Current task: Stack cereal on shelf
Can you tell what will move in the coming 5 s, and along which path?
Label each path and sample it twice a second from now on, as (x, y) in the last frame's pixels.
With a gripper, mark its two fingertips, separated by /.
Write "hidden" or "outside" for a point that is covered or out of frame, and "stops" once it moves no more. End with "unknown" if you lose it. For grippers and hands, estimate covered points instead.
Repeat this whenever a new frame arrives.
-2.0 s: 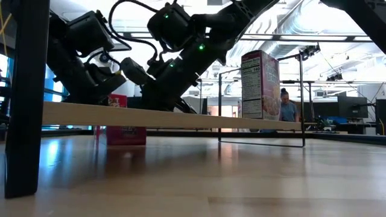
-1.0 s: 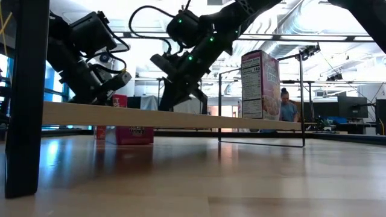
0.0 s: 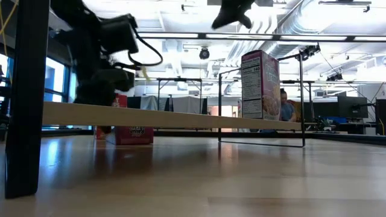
purple Raisin Bran cereal box: (130, 134) (152, 132) (165, 131) (165, 131) (165, 131) (165, 131) (183, 132) (217, 132) (259, 133) (301, 134) (317, 134)
robot's left gripper: (110, 132)/(110, 132) (165, 132)/(165, 132) (178, 92)/(178, 92) (159, 5)/(159, 5) outside outside outside outside outside outside (178, 7)/(178, 7)
robot's right gripper: (214, 25)/(214, 25) (227, 12)/(227, 12) (227, 21)/(227, 21) (194, 73)/(194, 73) (179, 110)/(179, 110) (170, 120)/(170, 120) (185, 127)/(185, 127) (239, 127)/(239, 127) (290, 129)/(290, 129) (322, 117)/(322, 117) (327, 100)/(327, 100)

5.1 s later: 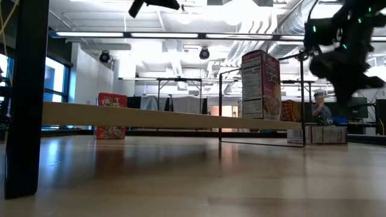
purple Raisin Bran cereal box: (317, 134) (315, 134) (293, 133) stops
robot's left gripper: (178, 7)/(178, 7) (179, 2)/(179, 2) (179, 1)/(179, 1) (179, 1)/(179, 1) (179, 1)/(179, 1) (179, 2)/(179, 2) (178, 2)/(178, 2) outside stops
robot's right gripper: (344, 112)/(344, 112) (336, 132)/(336, 132) (280, 108)/(280, 108) (281, 118)/(281, 118) (301, 136)/(301, 136) (307, 118)/(307, 118) (305, 118)/(305, 118) (301, 122)/(301, 122) (305, 122)/(305, 122) (298, 124)/(298, 124) (304, 126)/(304, 126)

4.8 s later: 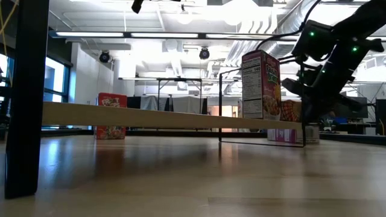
wooden shelf with black metal frame: (169, 118) (166, 118) (162, 118) stops
robot's right gripper: (302, 126)/(302, 126) (310, 130)/(310, 130) (308, 122)/(308, 122) (310, 126)/(310, 126) (303, 122)/(303, 122) (305, 125)/(305, 125) (314, 130)/(314, 130) (319, 133)/(319, 133) (304, 110)/(304, 110) (300, 114)/(300, 114) (302, 120)/(302, 120)

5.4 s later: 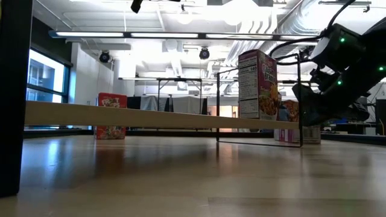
purple Raisin Bran cereal box: (297, 134) (297, 134) (298, 134) (295, 134) (291, 133) (286, 133) (286, 133) (291, 129) (296, 123) (291, 123) (286, 123)
purple Raisin Bran cereal box: (258, 86) (258, 86) (258, 86) (256, 85) (254, 85) (252, 85) stops
wooden shelf with black metal frame: (160, 118) (160, 118) (159, 118) (156, 118) (152, 118) (148, 118) stops
robot's left gripper: outside outside (185, 7)/(185, 7) (183, 5)/(183, 5) (185, 1)/(185, 1) stops
robot's right gripper: (303, 126)/(303, 126) (300, 122)/(300, 122) (300, 124)/(300, 124) (302, 127)/(302, 127) (304, 126)/(304, 126) (293, 121)/(293, 121) (296, 122)/(296, 122) (303, 131)/(303, 131) (316, 143)/(316, 143) (307, 132)/(307, 132) (299, 119)/(299, 119)

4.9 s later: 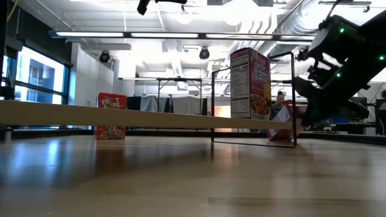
purple Raisin Bran cereal box: (288, 124) (282, 120) (280, 119) (278, 120) (277, 120) (277, 120) (277, 120) (277, 120) (277, 120) (275, 117) (264, 97)
robot's left gripper: (185, 0)/(185, 0) (185, 0)/(185, 0) (185, 0)/(185, 0) (185, 1)/(185, 1) (185, 0)/(185, 0) (182, 1)/(182, 1) outside outside outside outside outside
robot's right gripper: (300, 123)/(300, 123) (293, 109)/(293, 109) (287, 106)/(287, 106) (284, 104)/(284, 104) (268, 77)/(268, 77) (269, 48)/(272, 51) (273, 80)/(266, 82) (276, 99)/(265, 97) (278, 108)/(267, 108) (276, 110)/(271, 110) (265, 75)/(263, 75)

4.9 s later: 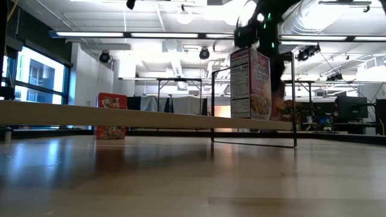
purple Raisin Bran cereal box: (270, 103) (240, 75) (210, 47) (212, 62) (220, 76) (227, 85) (228, 89) stops
robot's right gripper: (272, 89)/(270, 89) (224, 9)/(223, 11) (209, 22)/(206, 26) (226, 55)/(219, 57) (231, 67)/(222, 69) (242, 78)/(234, 80) (239, 77)/(226, 80) (240, 72)/(226, 76) (217, 39)/(206, 44) (237, 17)/(234, 27) (247, 19)/(248, 30)

